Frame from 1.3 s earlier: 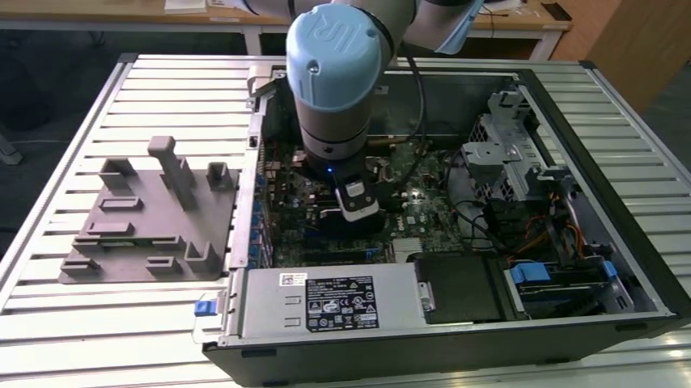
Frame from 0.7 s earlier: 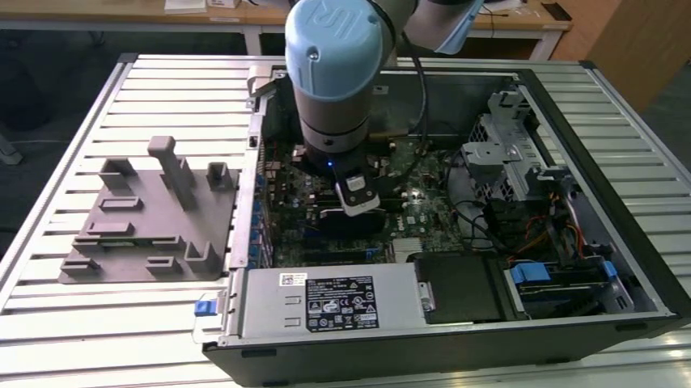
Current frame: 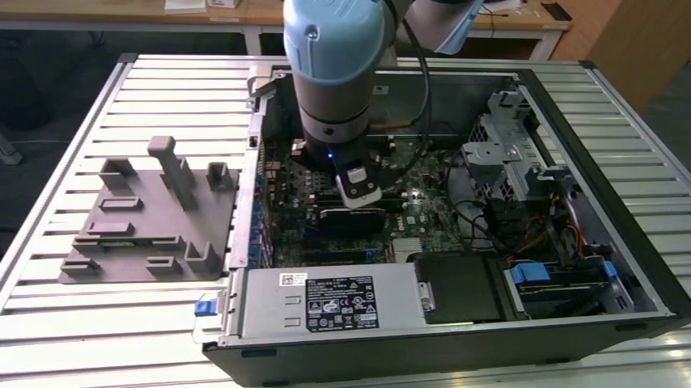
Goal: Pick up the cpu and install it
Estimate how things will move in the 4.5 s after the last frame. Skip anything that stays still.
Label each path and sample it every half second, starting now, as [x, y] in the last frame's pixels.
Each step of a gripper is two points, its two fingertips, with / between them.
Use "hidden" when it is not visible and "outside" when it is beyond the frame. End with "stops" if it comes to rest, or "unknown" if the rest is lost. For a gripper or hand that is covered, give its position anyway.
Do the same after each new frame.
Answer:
gripper: [336, 183]/[336, 183] [338, 190]/[338, 190] [348, 192]/[347, 192] [354, 190]/[354, 190] [358, 187]/[357, 186] [359, 182]/[359, 182] [362, 179]/[361, 179] [363, 176]/[363, 176] stops

